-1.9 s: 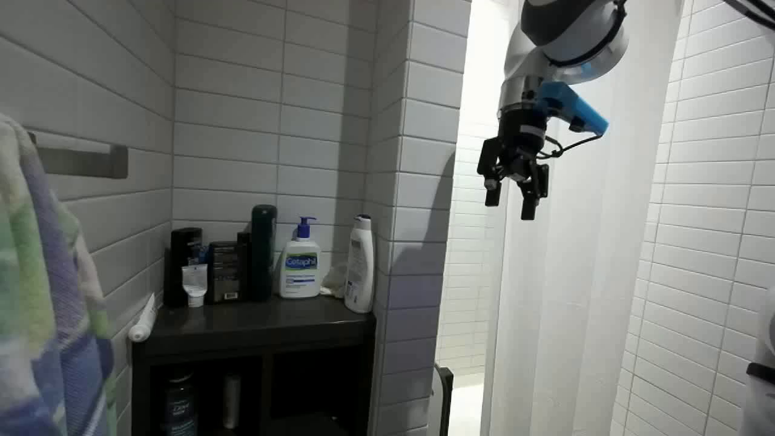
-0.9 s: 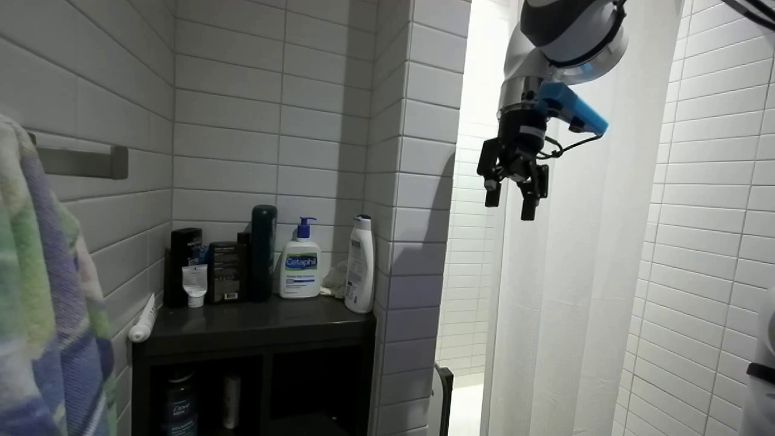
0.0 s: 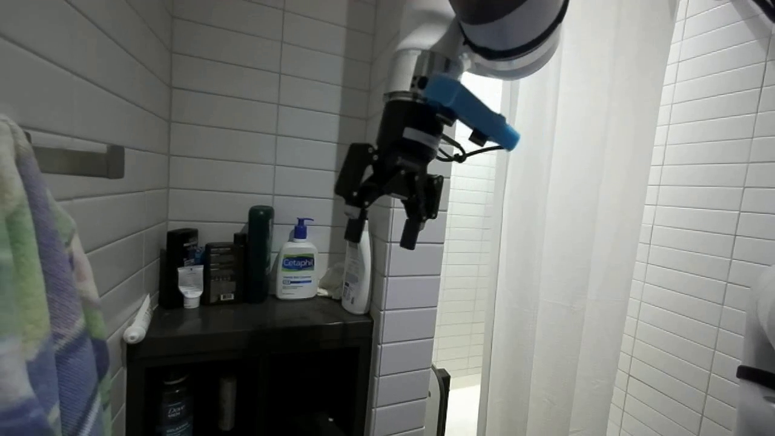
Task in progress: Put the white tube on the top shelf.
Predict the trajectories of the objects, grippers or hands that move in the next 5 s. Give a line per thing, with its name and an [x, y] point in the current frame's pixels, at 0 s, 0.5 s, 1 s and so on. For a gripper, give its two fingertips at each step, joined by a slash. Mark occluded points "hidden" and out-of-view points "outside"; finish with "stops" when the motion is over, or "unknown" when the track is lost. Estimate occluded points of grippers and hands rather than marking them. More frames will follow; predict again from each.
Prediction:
gripper: [405, 247]/[356, 241] [343, 241]/[285, 234] [307, 221]/[249, 211] [283, 243]/[228, 237] [252, 265]/[196, 258] [237, 279]/[180, 274] [219, 277]/[162, 272] [208, 273]/[152, 270] [210, 282]/[156, 282] [205, 292]/[151, 293] [199, 294]/[144, 294]

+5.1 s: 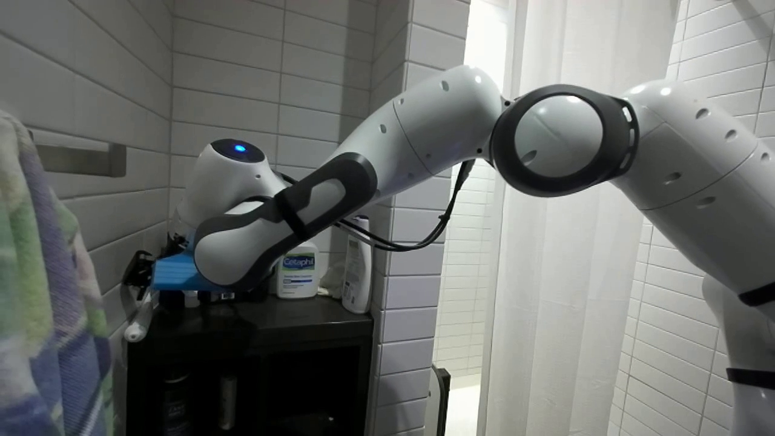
gripper: [198, 295]/[144, 295] [199, 309]/[145, 311] [199, 308]/[145, 308] [195, 309]/[143, 300] [192, 317]/[140, 304] [193, 317]/[140, 307] [190, 285]/[131, 286] [183, 265]/[120, 268] [199, 278]/[143, 290] [195, 286]/[137, 297] [204, 285]/[149, 298]

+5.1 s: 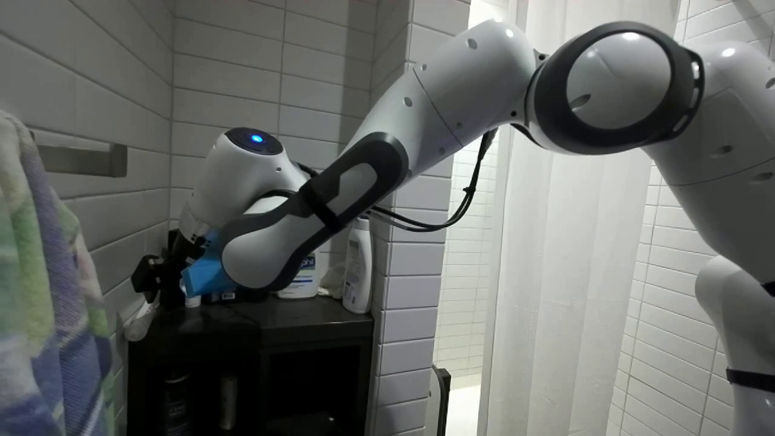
white tube: [140, 320] [140, 320] [140, 320] [140, 320] [143, 319] [148, 319] [148, 319] [146, 319] [148, 320] [149, 320] [156, 318]
gripper: [205, 284]/[151, 297] [203, 289]/[149, 301] [193, 298]/[137, 310] [194, 301]/[138, 314] [201, 303]/[147, 315] [218, 297]/[168, 307] [213, 299]/[162, 307] [198, 314]/[141, 317] [197, 315]/[141, 314] [194, 318]/[140, 314] [173, 319]/[147, 316]

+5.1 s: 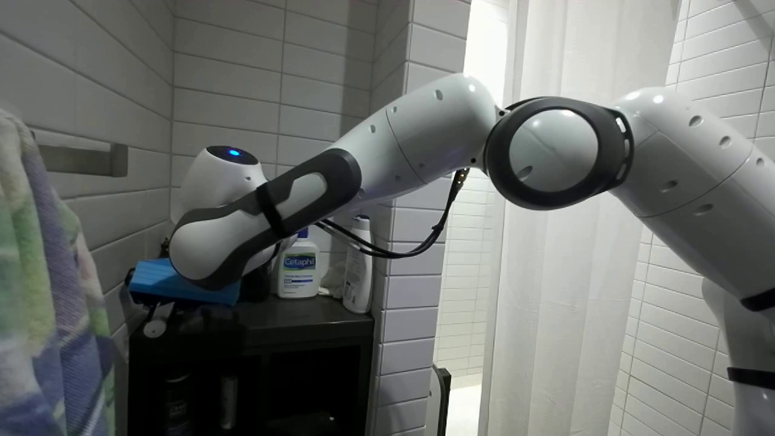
white tube: [159, 317] [160, 316] [163, 311] [164, 291] [171, 285] [199, 280] [241, 275] [290, 286] [326, 320] [338, 339] [350, 366]
gripper: [169, 319]/[151, 317] [167, 317]/[157, 316] [170, 312]/[160, 310] [170, 291]/[160, 290] [181, 281]/[171, 280] [206, 273]/[196, 272] [253, 265]/[243, 264] [301, 277]/[291, 276] [336, 310]/[327, 310] [347, 327]/[337, 328] [359, 353]/[350, 354]

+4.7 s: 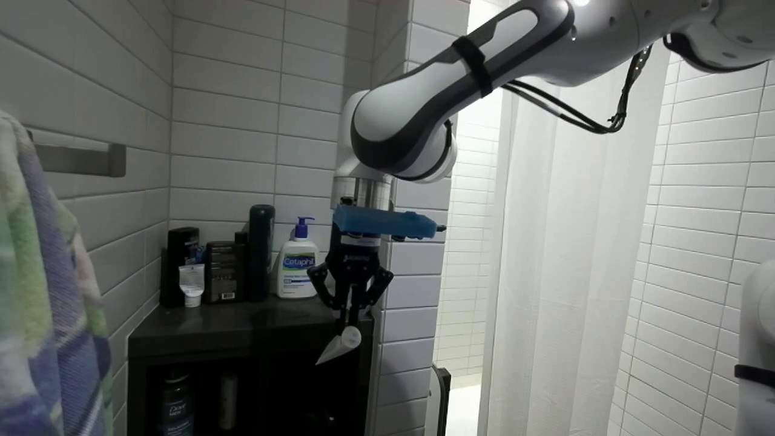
white tube: [340, 345] [353, 376] [352, 401] [345, 411] [338, 421] [331, 427] [323, 423] [312, 420] [312, 414] [301, 425] [297, 431]
gripper: [350, 333]/[340, 334] [362, 363]/[354, 365] [361, 388]/[353, 391] [356, 402]/[348, 405] [344, 407]/[336, 411] [343, 420]/[336, 424] [336, 416]/[329, 420] [322, 414]/[315, 418] [322, 408]/[316, 412] [314, 417]/[308, 422] [308, 432]/outside

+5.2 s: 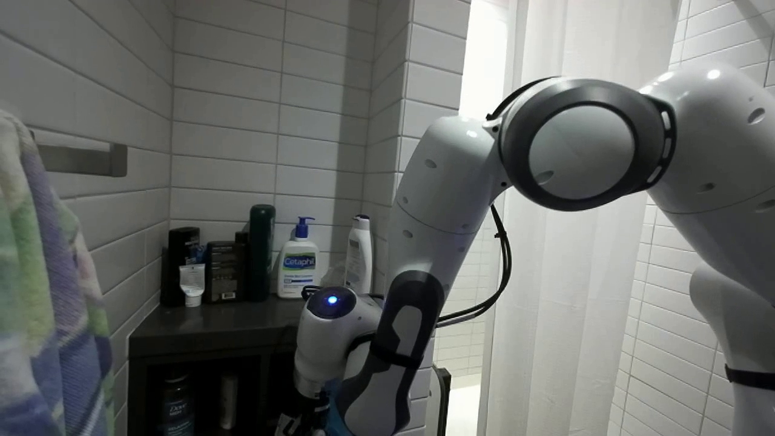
white tube: [299, 429] [304, 416] [302, 408] [299, 405] [298, 402] [301, 403] [304, 410] [305, 418] [304, 418] hidden hidden
gripper: [311, 427]/[306, 434] [316, 411]/[312, 418] [312, 405]/[308, 412] [311, 403]/[307, 410] [304, 399]/[301, 405] [295, 390]/[292, 397] [297, 379]/[289, 395] [308, 367]/[289, 402] [309, 375]/[282, 411] [316, 378]/[284, 412] [338, 390]/[304, 425]

